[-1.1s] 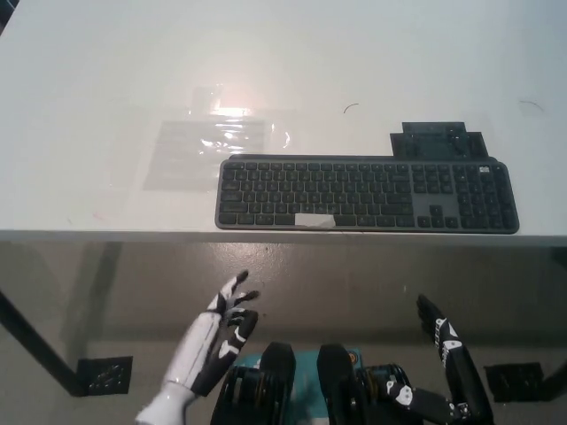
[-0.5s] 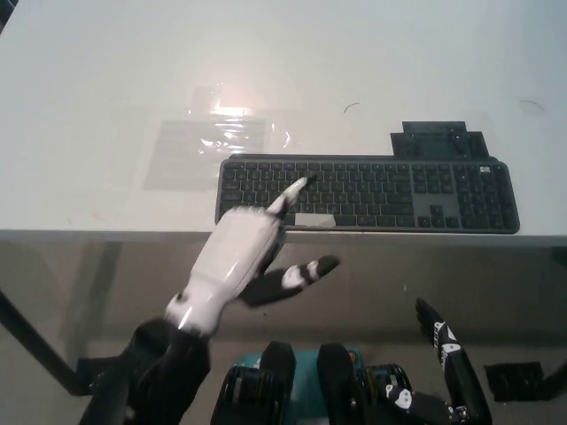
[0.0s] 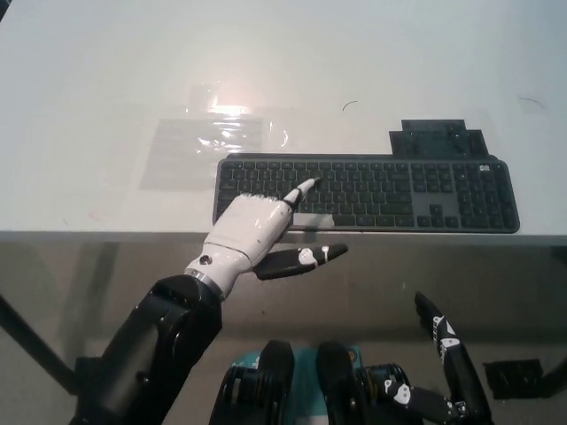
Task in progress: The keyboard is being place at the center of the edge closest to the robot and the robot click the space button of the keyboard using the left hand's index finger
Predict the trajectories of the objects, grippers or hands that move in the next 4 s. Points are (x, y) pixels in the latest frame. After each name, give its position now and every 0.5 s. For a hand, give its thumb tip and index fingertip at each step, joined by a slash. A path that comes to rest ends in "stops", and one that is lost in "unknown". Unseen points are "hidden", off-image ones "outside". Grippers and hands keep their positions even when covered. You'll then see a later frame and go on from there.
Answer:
left robot hand: (346, 248)/(319, 180) (346, 265)/(318, 206) (358, 281)/(330, 223) (358, 267)/(333, 211) (375, 320)/(353, 245) (351, 362)/(350, 246) (253, 382)/(260, 307) (207, 347)/(217, 315) (183, 344)/(201, 315)
right robot hand: (371, 382)/(418, 294) (371, 377)/(419, 288) (371, 371)/(418, 283) (370, 369)/(417, 281) (369, 375)/(416, 287) (369, 379)/(416, 290) (369, 381)/(415, 293) (368, 385)/(415, 298) (368, 387)/(415, 299)

